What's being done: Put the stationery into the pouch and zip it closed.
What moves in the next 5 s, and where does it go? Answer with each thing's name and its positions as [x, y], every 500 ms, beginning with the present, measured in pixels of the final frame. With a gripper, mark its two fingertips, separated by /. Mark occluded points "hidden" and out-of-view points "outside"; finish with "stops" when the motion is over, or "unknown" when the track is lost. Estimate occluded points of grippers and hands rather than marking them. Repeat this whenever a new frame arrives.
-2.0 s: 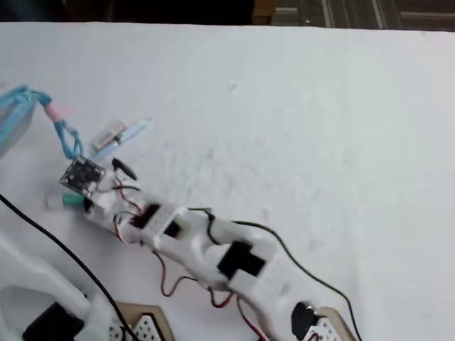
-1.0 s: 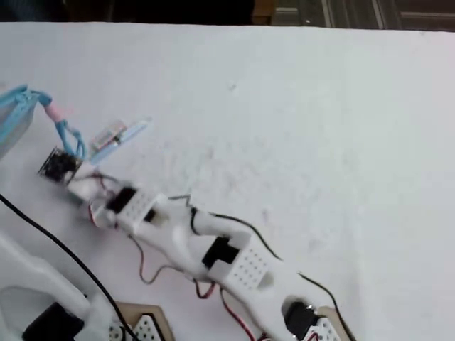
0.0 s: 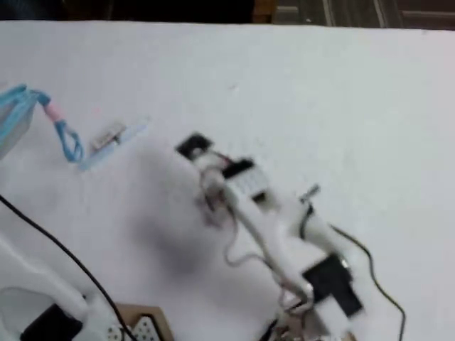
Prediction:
green marker with white cap: hidden hidden [225, 218] [227, 212] [181, 125] [102, 115] [24, 106] hidden hidden hidden hidden
mesh pouch with blue zipper: [4, 128] [10, 124] [10, 124] [10, 124] [11, 125] [16, 135] [21, 146] [21, 149] [17, 145] stops
right gripper: [216, 217]/[227, 207] [230, 235]/[241, 225] [212, 217]/[223, 207] [211, 204]/[222, 194] [159, 107]/[179, 97] [79, 99]/[98, 86] [0, 92]/[17, 74] [18, 125]/[55, 105] [105, 51]/[145, 54] [115, 136]/[144, 121] [118, 143]/[144, 125]

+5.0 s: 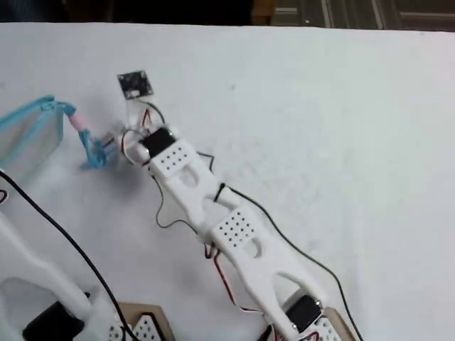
pink eraser: [111, 137] hidden hidden [143, 188] [145, 186] [146, 183] [147, 182] hidden hidden hidden hidden
light blue pen: [115, 144] [118, 148] [123, 170] [130, 209] [129, 211] stops
right gripper: [118, 143]/[144, 125] [107, 135]/[133, 123] [117, 149]/[140, 138] [150, 185]/[167, 172] [149, 188]/[164, 174] [148, 190]/[161, 176] [160, 190]/[172, 177] [191, 187]/[202, 177] [183, 179]/[194, 170] [181, 179]/[193, 169] [138, 120]/[151, 111]

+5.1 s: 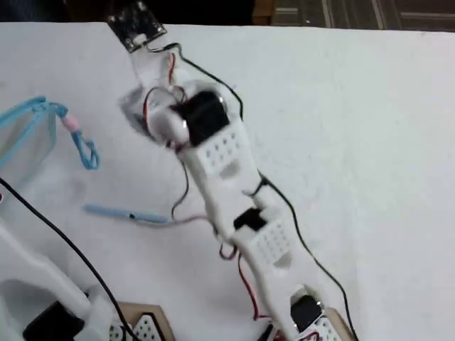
pink eraser: hidden hidden hidden [58, 85] [169, 95] [194, 142] [167, 142] [108, 100] [64, 101] [45, 111] [40, 98]
right gripper: [127, 105]/[141, 96] [21, 81]/[23, 69] [0, 93]/[0, 79] [27, 76]/[48, 65] [156, 68]/[180, 55] [181, 120]/[203, 109] [154, 127]/[172, 118] [92, 86]/[110, 75] [44, 90]/[62, 75] [23, 104]/[39, 86] [18, 89]/[35, 72]

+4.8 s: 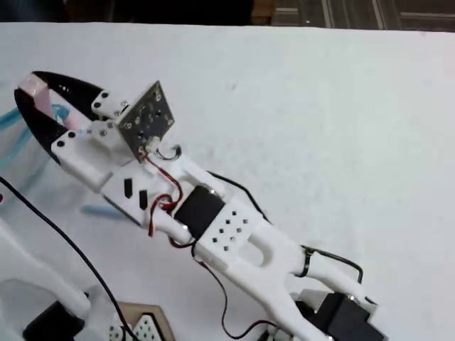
pink eraser: [39, 99] [42, 98] [45, 97] [38, 98] [32, 99] [26, 102] [26, 109] [25, 117] hidden hidden hidden
mesh pouch with blue zipper: [14, 148] [14, 148] [14, 148] [16, 148] [18, 149] [20, 149] [22, 150] [23, 151] [24, 160] [26, 153] [26, 153]
right gripper: [16, 90]/[33, 72] [20, 89]/[38, 72] [23, 88]/[42, 72] [17, 89]/[35, 74] [10, 90]/[28, 75] [4, 93]/[22, 78] [5, 101]/[22, 87] [6, 109]/[23, 96] [18, 133]/[51, 117] [109, 115]/[142, 114] [143, 176]/[169, 167]

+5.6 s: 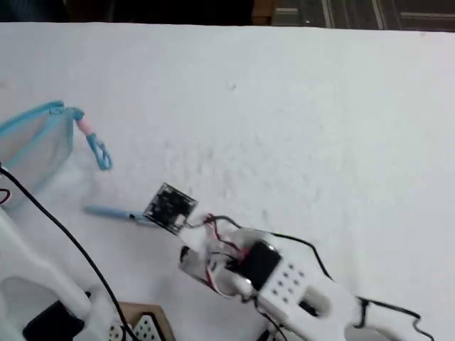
light blue pen: [129, 214] [130, 215] [132, 215] [162, 213] [192, 211] hidden hidden [213, 223] [216, 223] [211, 216] [185, 189]
right gripper: [184, 249]/[202, 230] [162, 239]/[177, 220] [140, 230]/[152, 210] [171, 231]/[182, 218] [202, 233]/[211, 225] [198, 227]/[207, 220] [186, 220]/[195, 212] [185, 209]/[193, 202] [193, 205]/[201, 197] [188, 198]/[198, 190] [161, 170]/[176, 164]

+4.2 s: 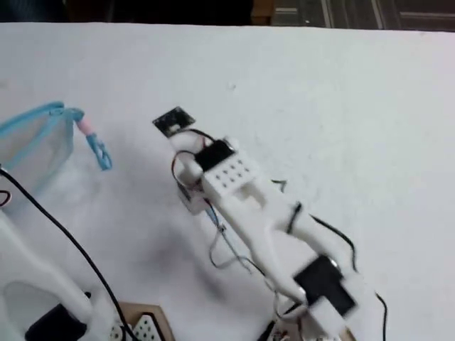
light blue pen: [218, 223] [206, 211] [153, 155] [72, 70] [24, 74] [29, 122] [44, 135] [52, 133] [70, 126] [103, 112] [147, 122]
mesh pouch with blue zipper: [26, 153] [26, 153] [26, 153] [26, 153] [26, 153] [26, 154] [31, 152] [40, 148] [58, 141] [90, 126] [131, 129]
right gripper: [196, 205]/[205, 198] [182, 193]/[194, 185] [131, 134]/[149, 131] [56, 44]/[83, 49] [10, 49]/[33, 47] [10, 106]/[29, 90] [44, 127]/[61, 110] [90, 128]/[102, 118] [138, 124]/[149, 118] [191, 111]/[205, 107] [224, 111]/[237, 108]
left gripper: outside outside outside outside outside outside outside outside outside [51, 126]/[47, 119] [75, 126]/[72, 119]

